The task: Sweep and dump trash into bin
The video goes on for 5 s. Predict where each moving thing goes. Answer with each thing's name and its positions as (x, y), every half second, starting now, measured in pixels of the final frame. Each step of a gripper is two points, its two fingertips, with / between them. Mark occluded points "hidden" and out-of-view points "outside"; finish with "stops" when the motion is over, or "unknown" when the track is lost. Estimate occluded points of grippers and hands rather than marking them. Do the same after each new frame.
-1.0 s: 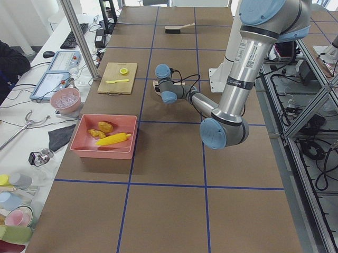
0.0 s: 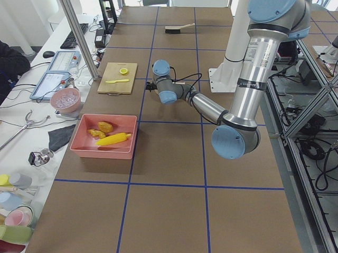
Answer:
robot's left gripper: (150, 90)/(164, 92) (126, 108)/(142, 105) (127, 143)/(138, 129) (134, 168)/(140, 149) (136, 178)/(141, 158) (137, 189)/(141, 169) stops

